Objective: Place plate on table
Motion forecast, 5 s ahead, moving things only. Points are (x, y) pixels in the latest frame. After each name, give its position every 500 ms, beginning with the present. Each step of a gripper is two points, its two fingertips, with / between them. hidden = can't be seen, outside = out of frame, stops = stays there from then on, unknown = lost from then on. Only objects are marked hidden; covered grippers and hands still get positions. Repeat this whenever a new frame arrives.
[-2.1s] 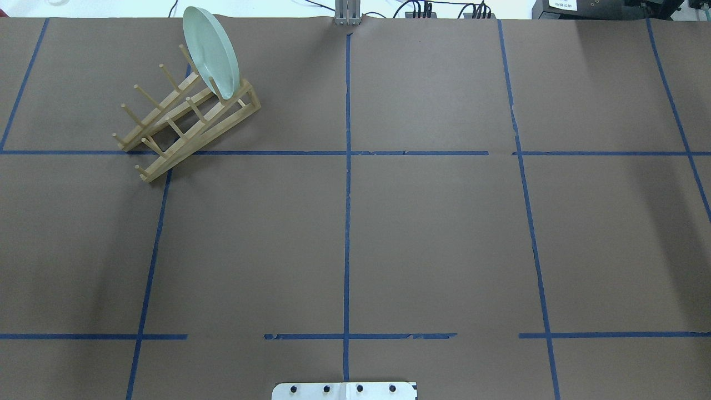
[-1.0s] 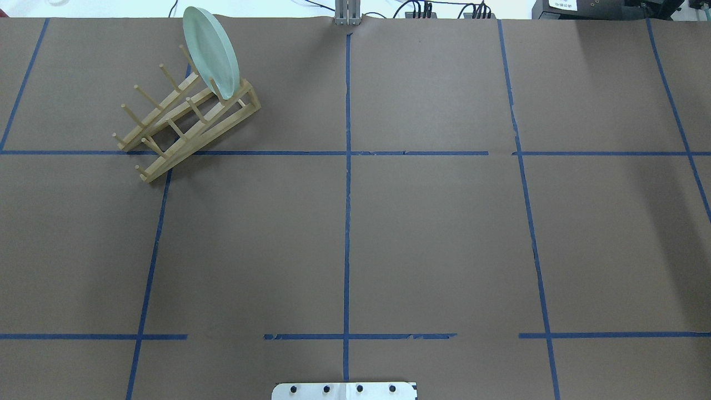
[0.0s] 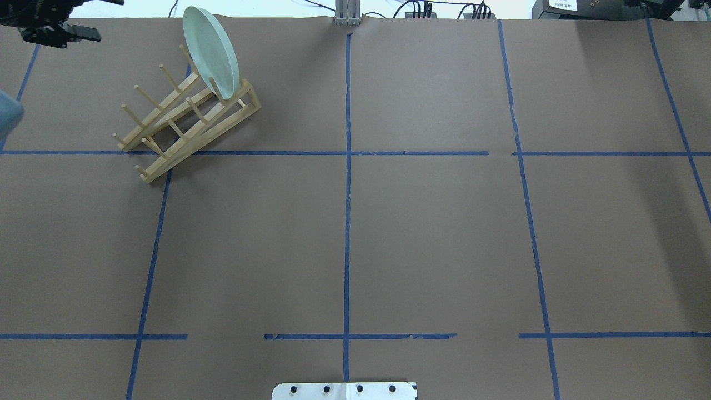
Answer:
pale green plate: (211, 53) (211, 53) (211, 53) (211, 53) (211, 53) (211, 53) (211, 53) (213, 53) (213, 47) (197, 29) (172, 8)
black robot gripper: (100, 37)/(122, 2) (170, 38)/(174, 1) (191, 40)/(195, 4) (205, 37)/(213, 9) (211, 34)/(219, 13) (212, 33)/(220, 13) (214, 33)/(221, 13) (215, 28)/(223, 14) (211, 17)/(218, 11) outside outside

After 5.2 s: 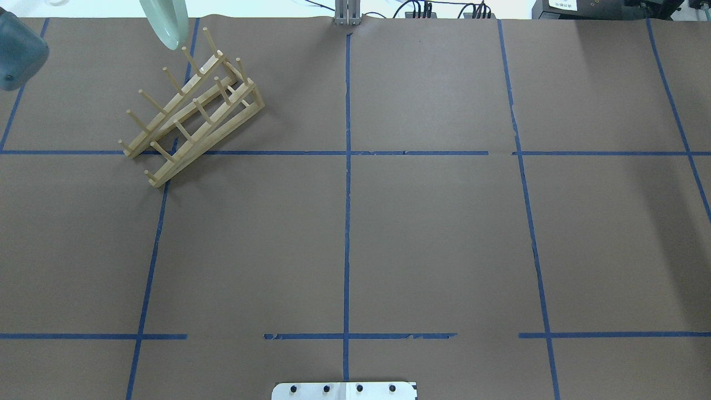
pale green plate: (162, 0) (195, 64) (229, 142) (238, 242) (241, 249) (243, 253) stops
black robot gripper: outside outside (242, 110)/(250, 103) (269, 227)/(272, 220) (279, 243)/(282, 237) (271, 227)/(274, 217) (252, 192)/(256, 174) (192, 133)/(199, 111) outside outside outside

